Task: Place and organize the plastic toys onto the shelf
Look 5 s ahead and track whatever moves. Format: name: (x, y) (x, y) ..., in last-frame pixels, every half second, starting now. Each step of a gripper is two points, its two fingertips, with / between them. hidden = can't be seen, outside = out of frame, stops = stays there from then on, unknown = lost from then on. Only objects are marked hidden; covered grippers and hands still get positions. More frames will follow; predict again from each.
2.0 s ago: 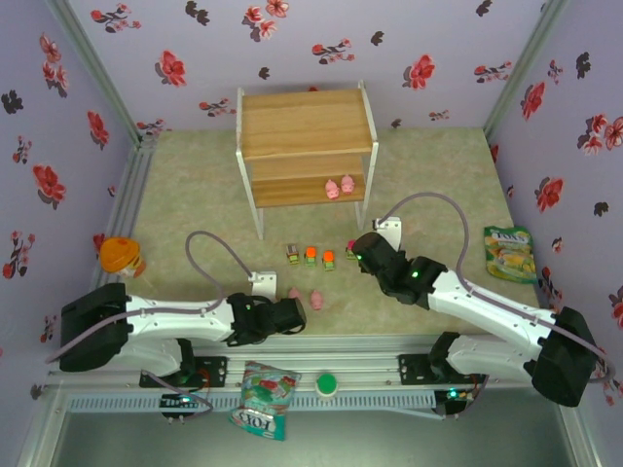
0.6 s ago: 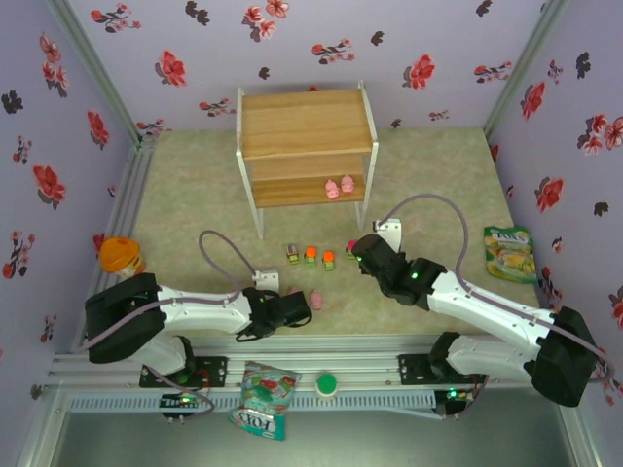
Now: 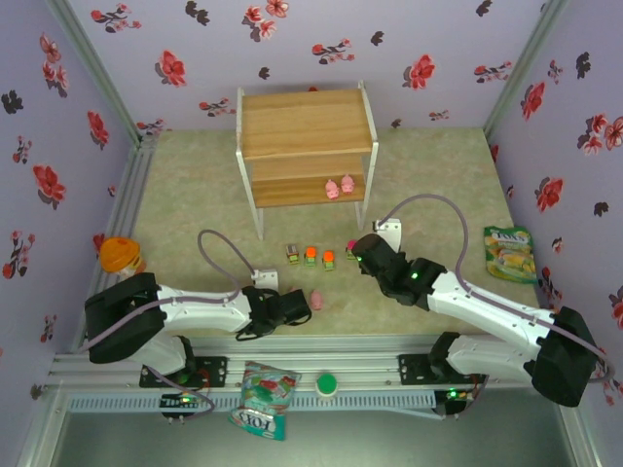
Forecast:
robot's left gripper: (264, 305)/(279, 303) (266, 304)/(277, 303) (269, 294)/(280, 293) (279, 275)/(289, 275) (284, 252)/(295, 253) (297, 231)/(308, 233) (309, 215)/(319, 217) (308, 202)/(318, 204) (308, 197)/(318, 199) (307, 194)/(318, 196) (309, 192)/(321, 194)
robot's right gripper: (368, 248)/(383, 249) (368, 248)/(383, 249) (368, 248)/(383, 248) (371, 248)/(386, 249) (375, 248)/(390, 249) (379, 252)/(393, 254) (382, 253)/(396, 255) stops

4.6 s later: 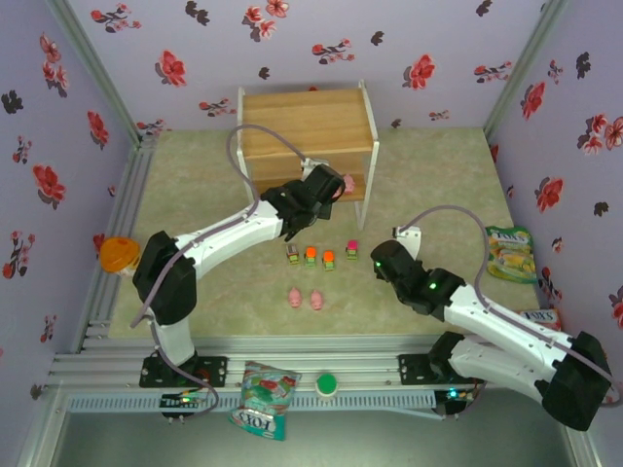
robot's left gripper: (308, 194)/(318, 195) (310, 192)/(322, 194) (311, 192)/(324, 194) (309, 192)/(324, 194) (306, 191)/(322, 193) (307, 192)/(324, 194) (310, 193)/(326, 195) (308, 190)/(324, 192) (308, 195)/(326, 198) (299, 214)/(316, 218) (282, 242)/(299, 246)
robot's right gripper: (384, 253)/(398, 255) (386, 254)/(400, 257) (386, 254)/(400, 257) (386, 254)/(400, 257) (386, 254)/(400, 257) (386, 254)/(400, 257) (386, 255)/(400, 257) (385, 255)/(399, 257) (381, 257)/(395, 259) (367, 264)/(381, 263) (357, 270)/(371, 269)

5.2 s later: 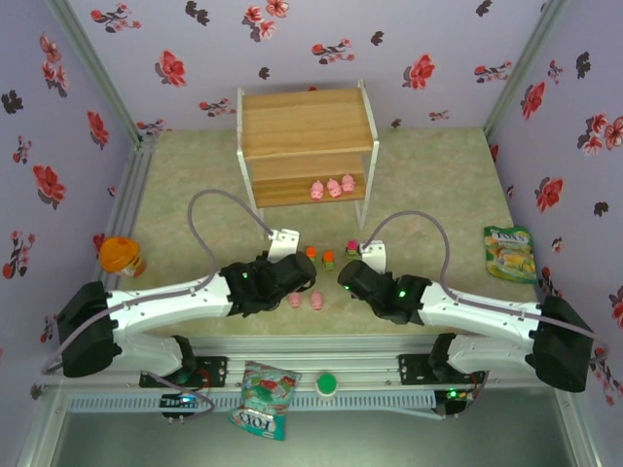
robot's left gripper: (279, 255)/(296, 259) (280, 278)/(298, 281) (280, 292)/(299, 294) (282, 297)/(303, 300) (282, 300)/(303, 303) (285, 300)/(303, 302) (286, 301)/(302, 302) stops

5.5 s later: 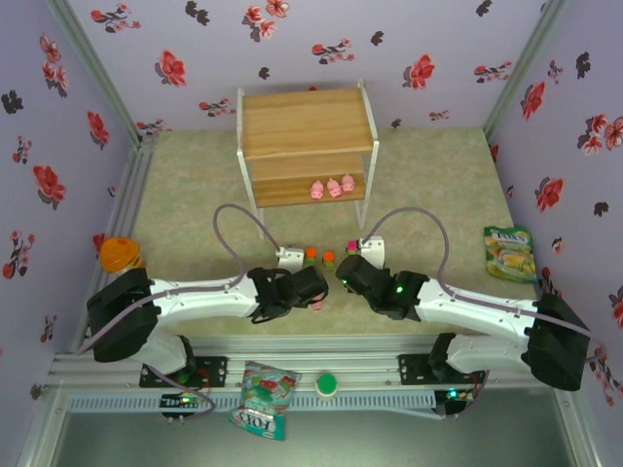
robot's left gripper: (287, 283)/(299, 284) (292, 258)/(304, 260) (296, 227)/(308, 229) (293, 204)/(306, 206) (290, 195)/(303, 197) (293, 194)/(305, 195) stops

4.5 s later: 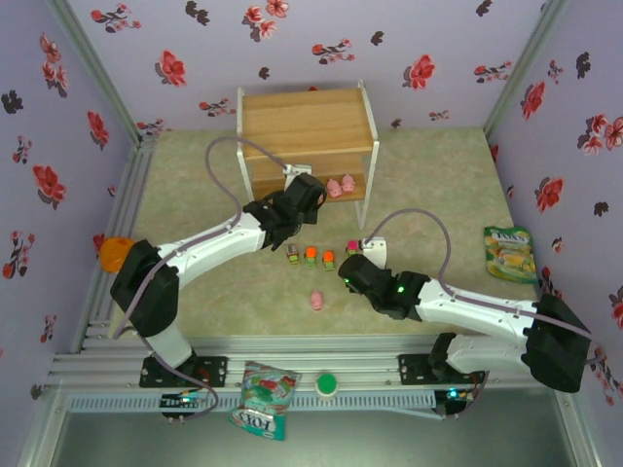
robot's left gripper: (293, 197)/(309, 199) (294, 194)/(310, 195) (288, 198)/(305, 199) (275, 212)/(293, 214) (252, 236)/(270, 238) (238, 255)/(256, 256) (233, 259)/(251, 260) stops
robot's right gripper: (354, 267)/(368, 267) (353, 267)/(368, 268) (348, 273)/(363, 272) (338, 282)/(354, 280) (323, 291)/(341, 287) (310, 298)/(329, 295) (308, 300)/(327, 299) (311, 301)/(327, 300) stops

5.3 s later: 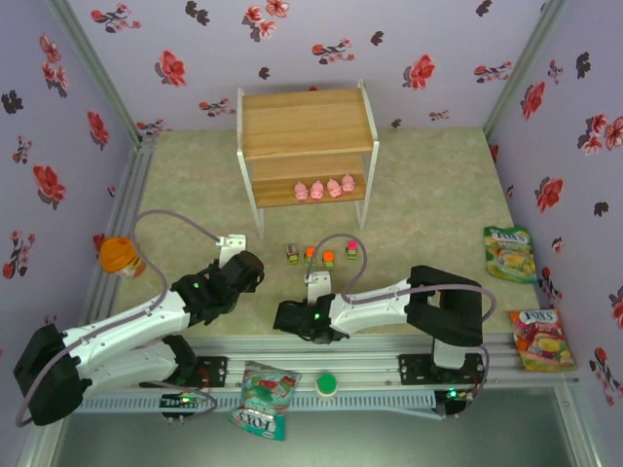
robot's right gripper: (315, 303)/(325, 302) (311, 295)/(320, 294) (305, 266)/(314, 265) (295, 224)/(305, 224) (289, 204)/(299, 205) (279, 198)/(289, 199) stops

